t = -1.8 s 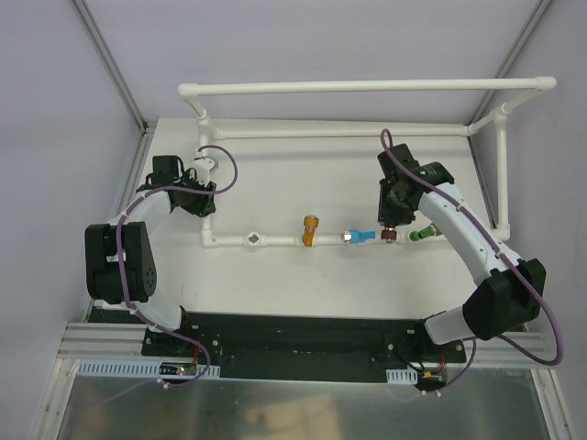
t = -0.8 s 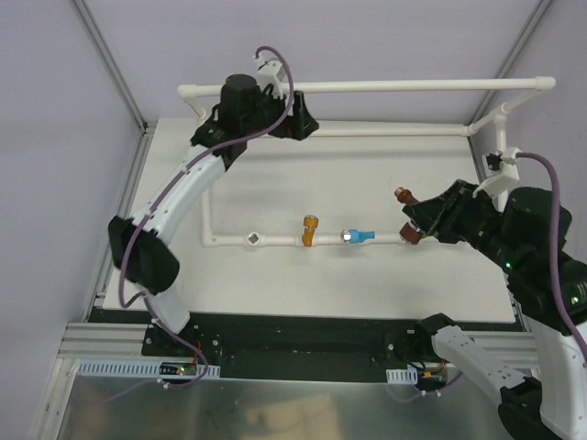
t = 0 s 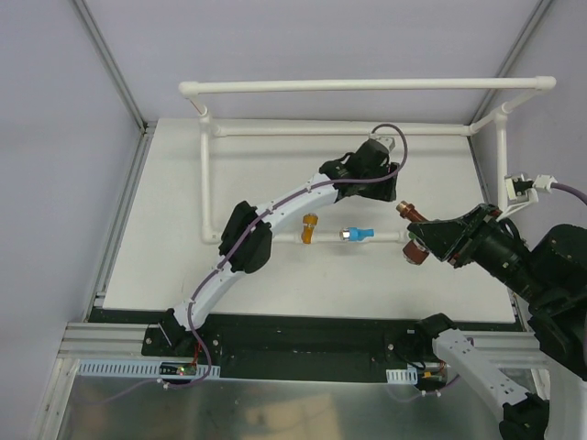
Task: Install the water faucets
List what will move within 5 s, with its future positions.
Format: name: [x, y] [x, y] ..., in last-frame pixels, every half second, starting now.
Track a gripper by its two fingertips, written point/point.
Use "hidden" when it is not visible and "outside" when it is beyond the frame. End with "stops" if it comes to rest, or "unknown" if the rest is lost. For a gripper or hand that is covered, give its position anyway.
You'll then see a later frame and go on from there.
brown faucet: [415, 233] [414, 237] [412, 242] [411, 244] [410, 238] [377, 228] [317, 236] hidden hidden hidden [251, 277]
white pipe frame with mounted faucets: [361, 159] [363, 161] [366, 168] [371, 199] [372, 212] stops
robot's left gripper: [379, 195]/[396, 199] [381, 224]/[397, 231] [387, 239]/[394, 243] [394, 282]/[400, 287] [373, 266]/[389, 278] [303, 221]/[324, 230] [213, 231]/[240, 229] [170, 237]/[190, 218] [179, 231]/[201, 214] stops
robot's right gripper: [411, 223]/[417, 222] [410, 229]/[415, 228] [407, 232]/[413, 232] [408, 235]/[413, 234] [408, 231]/[414, 231] [380, 213]/[386, 212] [300, 228]/[308, 222] [295, 266]/[295, 255] [267, 277]/[263, 268] [259, 286]/[254, 278] [252, 281]/[246, 275]

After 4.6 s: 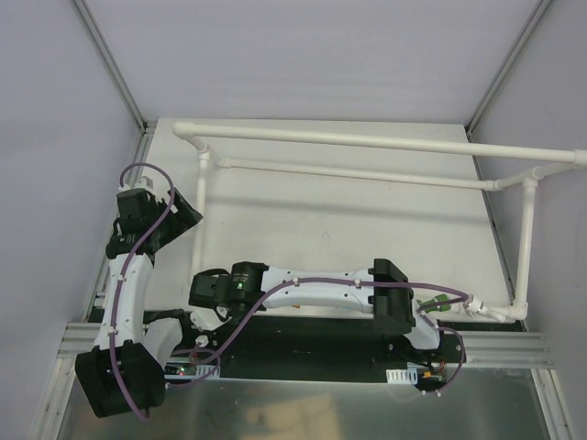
robot's left gripper: [177, 231]/[201, 215] [177, 231]/[201, 214] [177, 231]/[201, 214] [177, 231]/[201, 215] [189, 237]/[211, 222] [192, 236]/[216, 223] [198, 232]/[218, 223] [211, 235]/[230, 229] [182, 217]/[212, 210] [195, 222]/[222, 217] [202, 223]/[225, 220]

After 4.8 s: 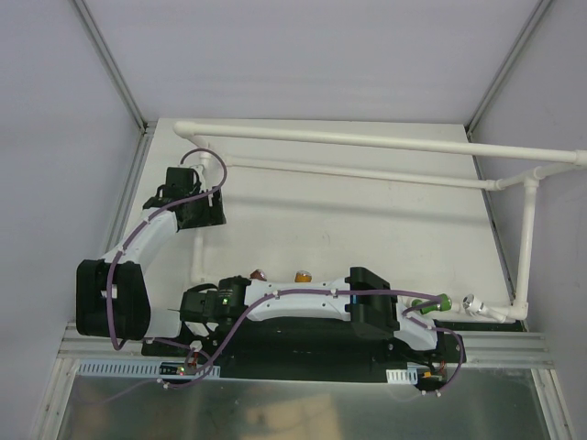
robot's left gripper: [202, 223]/[227, 220] [201, 223]/[224, 221] [200, 224]/[223, 222] [198, 224]/[221, 222] [193, 224]/[215, 218] [191, 224]/[213, 217] [191, 224]/[212, 217] [189, 225]/[210, 216] [189, 225]/[210, 216] [189, 225]/[208, 216] [180, 228]/[195, 216]

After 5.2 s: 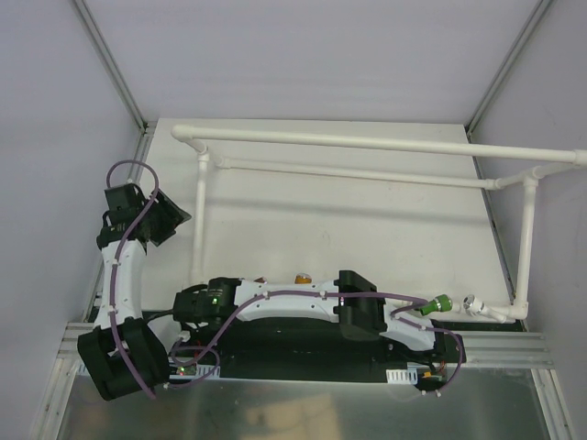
brown faucet: [249, 289] [250, 290] hidden hidden hidden hidden [288, 264] [292, 262] [297, 259] [296, 256] [286, 254]
white pipe frame with mounted faucets: [372, 213] [372, 213] [372, 213] [372, 213] [372, 214] [372, 214] [372, 214] [372, 208] [372, 201] stops
robot's left gripper: [176, 229]/[189, 215] [166, 224]/[176, 208] [163, 211]/[168, 192] [158, 210]/[164, 189] [159, 207]/[165, 185] [187, 206]/[199, 188] [196, 202]/[212, 195] [208, 171]/[215, 170] [193, 165]/[220, 156] [243, 198]/[260, 190] [273, 223]/[289, 216]
robot's right gripper: [251, 294]/[247, 286] [251, 295]/[248, 286] [251, 295]/[249, 286] [252, 296]/[250, 287] [273, 297]/[273, 288] [264, 261]/[269, 252] [285, 269]/[290, 261] [293, 266]/[300, 258] [297, 260]/[304, 253] [290, 256]/[296, 250] [278, 254]/[284, 248]

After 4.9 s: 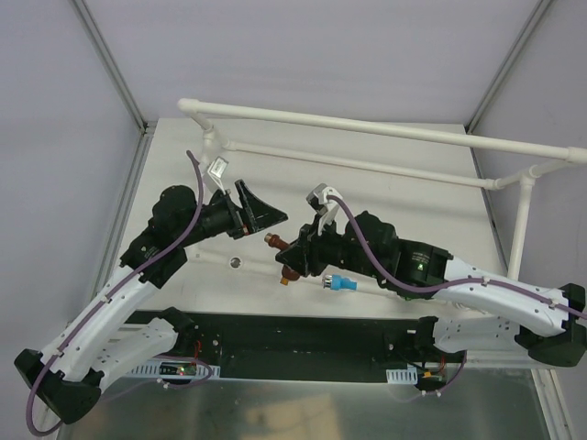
brown faucet: [285, 255] [293, 251] [296, 249] [289, 244] [288, 237] [286, 235] [283, 235] [283, 235] [285, 236] [287, 237] [284, 244]
robot's left gripper: [271, 221]/[287, 214] [278, 232]/[294, 226] [276, 232]/[292, 224] [277, 227]/[286, 212] [279, 228]/[284, 212] [281, 218]/[281, 215] [278, 220]/[279, 214] [278, 220]/[279, 214] [279, 220]/[280, 214] [281, 222]/[282, 216] [283, 224]/[285, 210]
robot's right gripper: [278, 255]/[284, 249] [284, 245]/[291, 239] [287, 239]/[294, 234] [282, 236]/[289, 232] [282, 228]/[289, 224] [280, 226]/[287, 222] [276, 227]/[284, 223] [273, 229]/[281, 224] [275, 228]/[283, 224] [279, 229]/[287, 225] [274, 245]/[281, 241]

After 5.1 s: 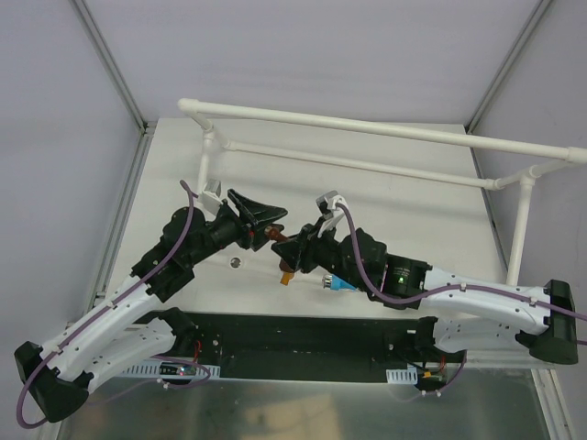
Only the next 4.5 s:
brown faucet: [283, 247] [283, 242] [280, 238] [278, 234] [276, 230] [274, 226] [271, 223] [270, 223] [270, 224] [274, 228]
robot's left gripper: [283, 224]/[285, 210] [284, 220]/[285, 214] [281, 216]/[281, 210] [273, 212]/[273, 206] [267, 208]/[267, 202] [268, 204]/[267, 198] [267, 202]/[266, 196] [264, 202]/[262, 196] [267, 208]/[264, 195] [275, 217]/[272, 201]
robot's right gripper: [273, 246]/[281, 241] [277, 238]/[284, 234] [274, 232]/[284, 227] [268, 225]/[279, 220] [265, 225]/[278, 219] [257, 224]/[271, 216] [255, 221]/[267, 214] [255, 218]/[264, 213] [256, 218]/[265, 213] [261, 227]/[270, 222]

